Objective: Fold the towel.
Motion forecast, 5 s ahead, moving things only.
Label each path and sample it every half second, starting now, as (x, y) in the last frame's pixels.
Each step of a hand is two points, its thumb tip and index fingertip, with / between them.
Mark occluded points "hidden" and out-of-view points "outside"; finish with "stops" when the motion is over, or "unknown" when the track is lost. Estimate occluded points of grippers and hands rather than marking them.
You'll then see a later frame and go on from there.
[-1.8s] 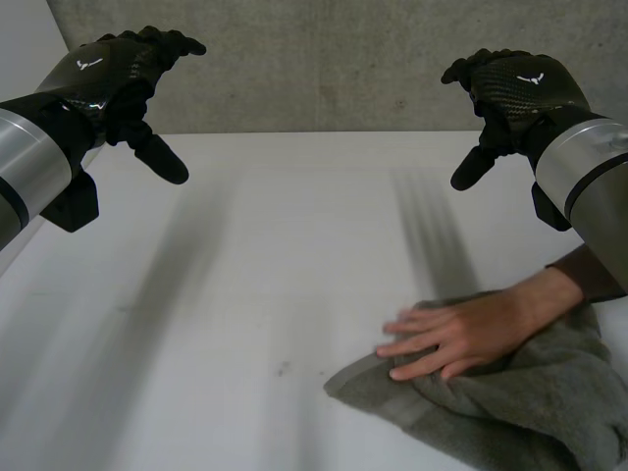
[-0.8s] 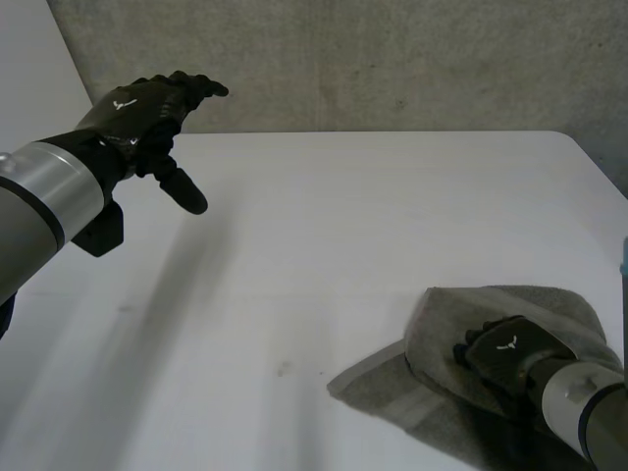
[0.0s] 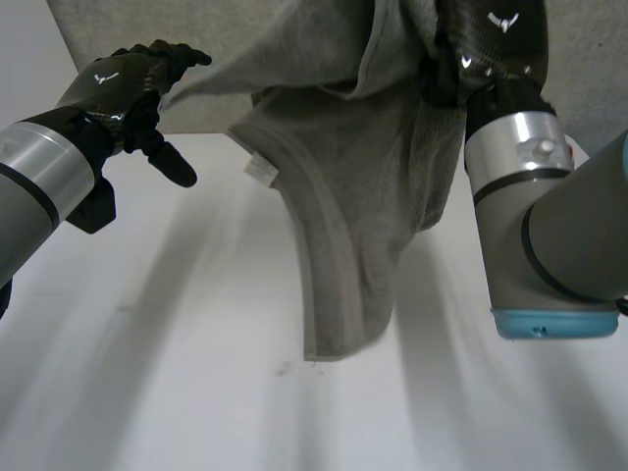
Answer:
grey towel: (348, 147) (336, 217) (324, 287) (328, 287) (326, 285) (323, 280) (313, 276) (310, 277) (311, 280) (317, 253) (343, 103)
left robot hand: (190, 181)/(209, 60) (216, 249)/(232, 147) (241, 318)/(255, 234) (283, 317)/(284, 248) (281, 287)/(288, 234) (270, 256)/(277, 217) (255, 245)/(261, 206) (249, 245)/(256, 209) (248, 253)/(259, 223) (239, 225)/(253, 199) (199, 53)/(212, 27)
right robot hand: (432, 93)/(429, 49) (405, 179)/(391, 132) (378, 265)/(353, 215) (377, 275)/(353, 226) (384, 277)/(360, 214) (379, 283)/(361, 205) (349, 297)/(338, 227) (352, 294)/(342, 235) (379, 281)/(363, 235) (406, 228)/(387, 196) (432, 12)/(421, 0)

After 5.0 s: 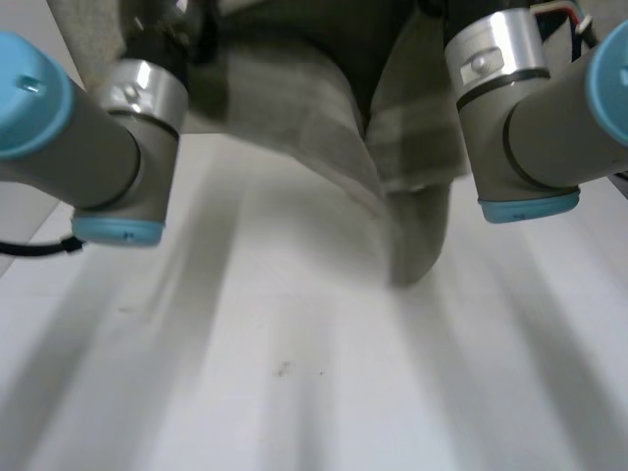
grey towel: (343, 103) (347, 162) (358, 253) (350, 256) (342, 258) (334, 261) (339, 224) (314, 103) (309, 230) (321, 250) (330, 280)
left robot hand: (199, 53)/(212, 27) (187, 131)/(198, 103) (194, 259)/(207, 226) (177, 261)/(197, 224) (160, 262)/(187, 223) (142, 264)/(177, 222) (189, 169)/(200, 139) (168, 147)/(179, 120) (182, 272)/(191, 242) (136, 287)/(155, 257) (148, 289)/(168, 268)
right robot hand: (432, 12)/(421, 0) (448, 149)/(434, 113) (479, 307)/(462, 254) (510, 296)/(492, 254) (542, 285)/(522, 255) (573, 274)/(552, 255) (509, 168)/(496, 142) (500, 154)/(479, 111) (484, 275)/(463, 243) (529, 299)/(502, 265) (539, 285)/(509, 252)

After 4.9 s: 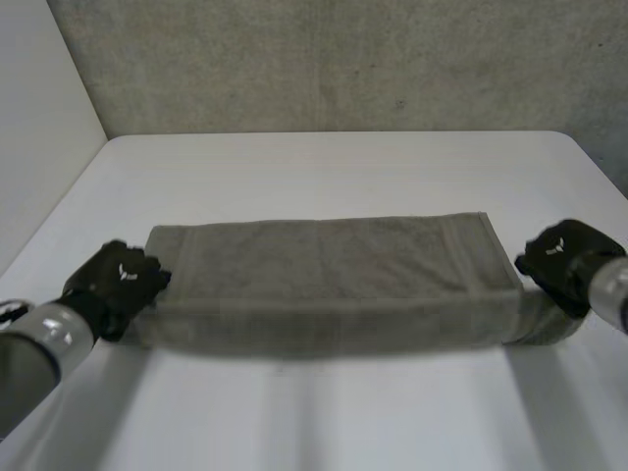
grey towel: (334, 285) (316, 261) (318, 261) (320, 262) (343, 265) (401, 271) (363, 270) (339, 275) (339, 275) (345, 275) (365, 279)
left robot hand: (142, 302)/(165, 283) (171, 235)/(182, 211) (169, 250)/(184, 194) (168, 265)/(185, 178) (166, 272)/(183, 179) (168, 275)/(185, 182) (168, 276)/(186, 183) (173, 276)/(192, 182) (269, 285)/(297, 195) (241, 293)/(257, 206) (226, 272)/(246, 178)
right robot hand: (555, 300)/(522, 267) (473, 224)/(459, 194) (492, 259)/(474, 215) (511, 295)/(490, 236) (541, 284)/(524, 232) (609, 248)/(596, 207) (320, 235)/(291, 200) (271, 263)/(243, 221) (450, 313)/(427, 246) (438, 303)/(420, 258) (417, 262)/(395, 216)

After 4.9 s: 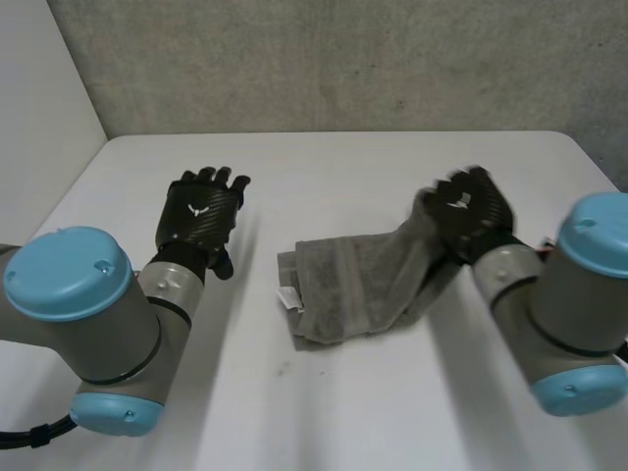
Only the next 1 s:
grey towel: (371, 277) (341, 287) (343, 289)
left robot hand: (226, 274)/(247, 181) (225, 265)/(243, 168) (301, 304)/(313, 217)
right robot hand: (446, 250)/(428, 204) (297, 309)/(265, 265) (363, 302)/(342, 234)

